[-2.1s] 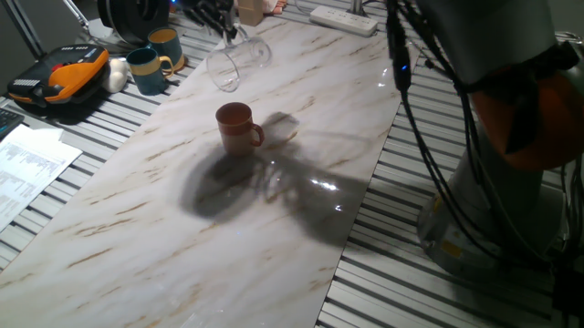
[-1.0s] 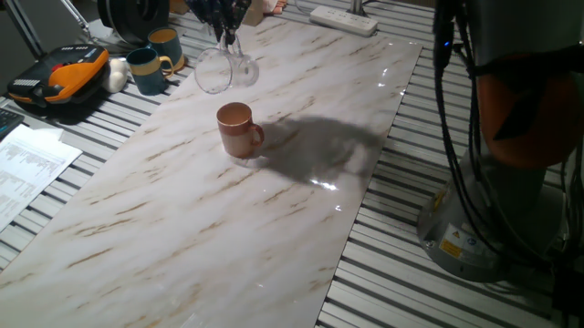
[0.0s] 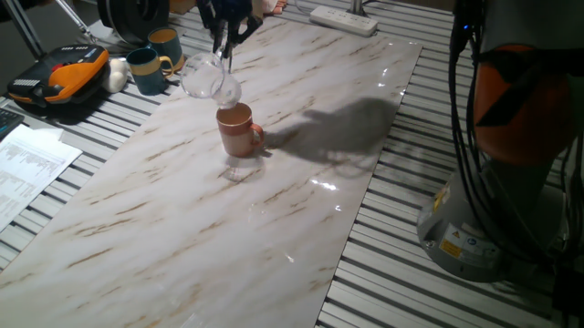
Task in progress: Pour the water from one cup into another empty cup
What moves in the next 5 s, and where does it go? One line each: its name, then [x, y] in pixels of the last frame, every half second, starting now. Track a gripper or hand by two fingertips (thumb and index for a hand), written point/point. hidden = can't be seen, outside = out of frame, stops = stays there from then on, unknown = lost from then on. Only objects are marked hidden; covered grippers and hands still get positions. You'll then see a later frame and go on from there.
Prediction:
clear plastic cup with handle: [211, 79] [211, 88] [212, 97] [213, 105] [217, 110] [219, 116] [218, 122] [215, 122] [212, 122] [210, 121] [212, 126]
gripper: [218, 53]/[225, 57] [217, 64]/[225, 67] [218, 71]/[226, 74] [220, 78]/[228, 81] [223, 83]/[231, 85] [224, 90]/[232, 92] [225, 95]/[233, 98] [223, 97]/[231, 101] [223, 97]/[230, 101] [223, 96]/[230, 101] [225, 101]/[232, 105]

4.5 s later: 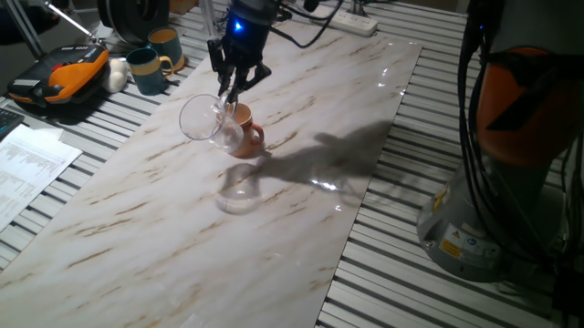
clear plastic cup with handle: [210, 121] [212, 126] [215, 130] [218, 134] [220, 137] [217, 139] [213, 139] [212, 142] [214, 145] [217, 147] [219, 149]
human hand: outside outside outside outside [12, 69]/[17, 62] [11, 26]/[16, 19] [21, 21]/[28, 15] [31, 18]/[40, 11] stops
gripper: [223, 96]/[230, 101] [225, 101]/[232, 105] [226, 107]/[234, 111] [226, 109]/[234, 112] [225, 111]/[233, 113] [223, 113]/[231, 116] [220, 112]/[227, 116] [221, 117]/[228, 120] [225, 121]/[231, 125] stops

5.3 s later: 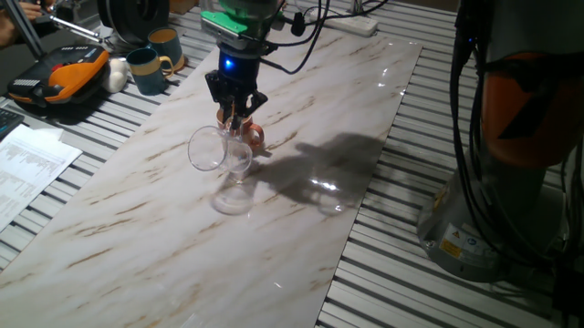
clear plastic cup with handle: [220, 149] [216, 148] [210, 143] stops

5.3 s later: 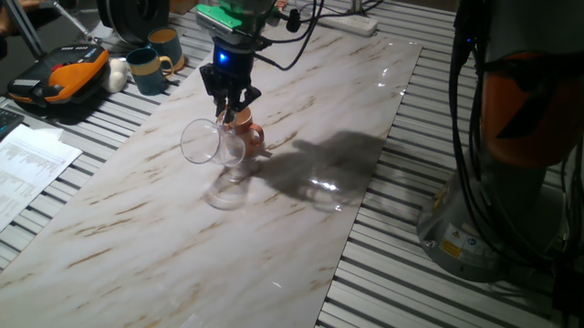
clear plastic cup with handle: [212, 142] [210, 144] [208, 145] [206, 147] [191, 151] [183, 156] [174, 167] [170, 171] [168, 176] [169, 178] [171, 180]
gripper: [221, 116]/[228, 120] [220, 117]/[227, 121] [220, 118]/[227, 121] [215, 121]/[222, 125] [203, 126]/[210, 130] [193, 130]/[200, 133] [185, 138]/[192, 142] [181, 143]/[188, 148] [182, 150]/[188, 155] [183, 152]/[189, 157] [185, 155]/[191, 160]

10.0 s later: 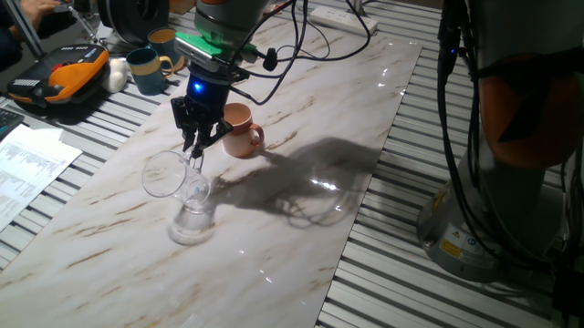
clear plastic cup with handle: [175, 178] [175, 177] [175, 177] [174, 177] [173, 177] [167, 176] [153, 173] [139, 170] [136, 171] [138, 173] [141, 174]
human hand: [44, 15]/[59, 5] [52, 13]/[67, 4] [56, 12]/[71, 4] [56, 12]/[70, 4] [55, 12]/[70, 4] [52, 12]/[66, 4] [45, 12]/[57, 4] [38, 13]/[47, 5] stops
gripper: [188, 151]/[195, 155] [188, 151]/[195, 155] [188, 151]/[195, 156] [188, 151]/[195, 155] [188, 151]/[195, 155] [180, 151]/[187, 155] [164, 146]/[171, 150] [149, 142]/[156, 146] [145, 143]/[152, 146] [149, 146]/[156, 149] [150, 147]/[158, 150]

